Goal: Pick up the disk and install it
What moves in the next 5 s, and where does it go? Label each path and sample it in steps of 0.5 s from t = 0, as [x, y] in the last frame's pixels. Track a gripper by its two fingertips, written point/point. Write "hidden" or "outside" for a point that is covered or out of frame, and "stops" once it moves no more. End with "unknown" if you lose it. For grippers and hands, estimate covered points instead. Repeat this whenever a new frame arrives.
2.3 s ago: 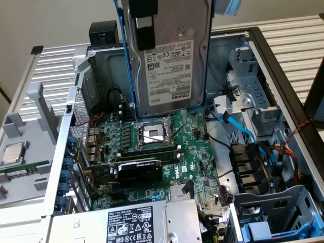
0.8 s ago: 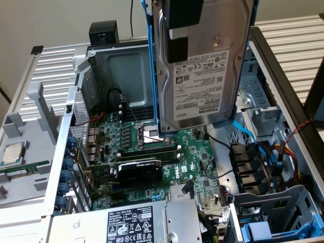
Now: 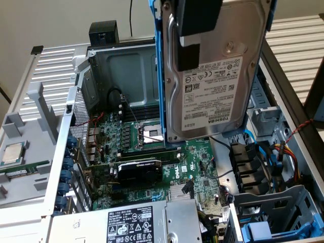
hard disk in blue caddy: [211, 67] [221, 75] [232, 83] [245, 89] [257, 95] [271, 97] [284, 99] [298, 100] [312, 101] [318, 101] [320, 101]
black two-finger gripper: [189, 69]/[186, 61] [198, 78]/[195, 69] [209, 87]/[205, 78] [221, 95]/[217, 86] [236, 101]/[231, 91] [255, 103]/[249, 94] [275, 105]/[268, 95] [295, 106]/[288, 96] [316, 107]/[307, 97] [323, 107]/[316, 98] [323, 107]/[318, 98]

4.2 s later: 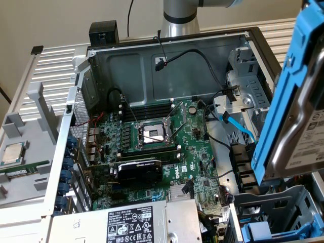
hard disk in blue caddy: [317, 101] [319, 101] [320, 101] [322, 101] [323, 104] [322, 109] [319, 114] [316, 118] [314, 121] [311, 124] [308, 130]
black two-finger gripper: [323, 107]/[315, 98] [323, 107]/[317, 98] [323, 107]/[319, 98] [323, 107]/[321, 98] [323, 110]/[322, 101] [323, 115]/[320, 105] [323, 122]/[315, 112] [321, 126]/[312, 116] [318, 129]/[308, 119] [315, 133]/[305, 123] [311, 139]/[301, 129]

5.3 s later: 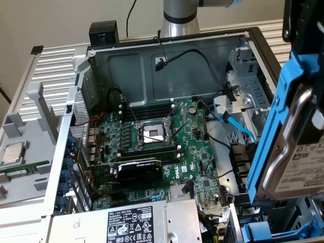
hard disk in blue caddy: [306, 134] [302, 141] [299, 147] [297, 151] [296, 153] [293, 152] [291, 152] [290, 153] [289, 155] stops
black two-finger gripper: [308, 143]/[299, 133] [304, 151]/[295, 141] [300, 157]/[292, 147] [298, 161]/[290, 151] [296, 165]/[288, 154] [292, 162]/[285, 152] [291, 162]/[283, 152] [290, 164]/[282, 154] [289, 165]/[282, 155] stops

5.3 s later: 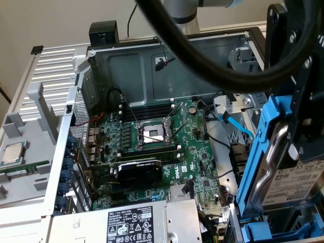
hard disk in blue caddy: [288, 158] [287, 159] [286, 160] [285, 161] [285, 162] [284, 162] [284, 163] [284, 163] stops
black two-finger gripper: [288, 167]/[280, 157] [287, 168]/[280, 158] [286, 169]/[279, 159] [285, 170]/[278, 160] [284, 171]/[277, 161] [283, 172]/[277, 162] [283, 172]/[277, 163] [283, 173]/[276, 163] stops

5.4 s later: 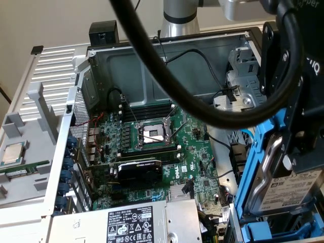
hard disk in blue caddy: [283, 166] [279, 182] [275, 198] [271, 215] stops
black two-finger gripper: [282, 176]/[275, 166] [283, 179]/[274, 157] [285, 181]/[272, 147] [287, 184]/[271, 138] [290, 184]/[275, 137] [294, 183]/[280, 136] [297, 183]/[284, 135] [303, 176]/[289, 132] [309, 166]/[292, 127] [315, 160]/[298, 122] [320, 158]/[303, 120]

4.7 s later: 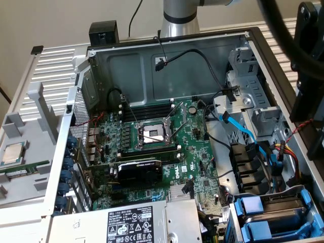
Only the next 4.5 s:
black two-finger gripper: [318, 158]/[300, 120] [321, 157]/[305, 120] [323, 157]/[310, 120] [323, 157]/[310, 118] [323, 158]/[307, 117] [322, 162]/[304, 117] [316, 167]/[300, 119] [310, 170]/[295, 122] [303, 172]/[290, 125] [296, 175]/[285, 128]

